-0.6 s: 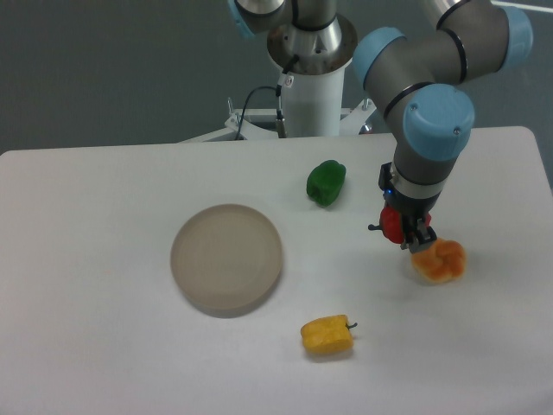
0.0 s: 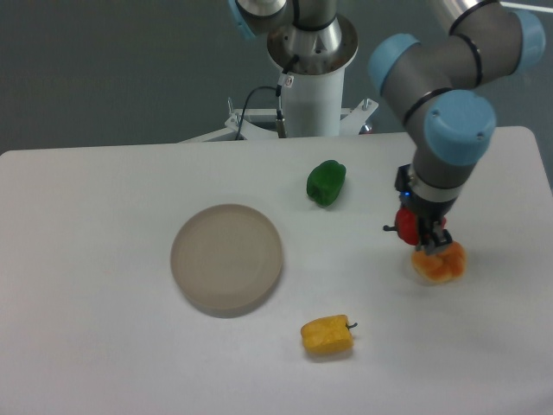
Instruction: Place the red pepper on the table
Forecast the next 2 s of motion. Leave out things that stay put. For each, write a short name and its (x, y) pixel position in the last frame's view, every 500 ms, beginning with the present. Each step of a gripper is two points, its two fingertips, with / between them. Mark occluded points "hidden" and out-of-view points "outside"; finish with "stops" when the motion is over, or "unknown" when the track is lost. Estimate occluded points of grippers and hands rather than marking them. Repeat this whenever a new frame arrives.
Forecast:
red pepper: (418, 224) (448, 207) (449, 203) (454, 203) (455, 203)
robot gripper: (431, 249)/(409, 213) (462, 232)/(442, 195) (459, 225)/(443, 191) (466, 225)/(447, 183) (451, 237)/(430, 188)

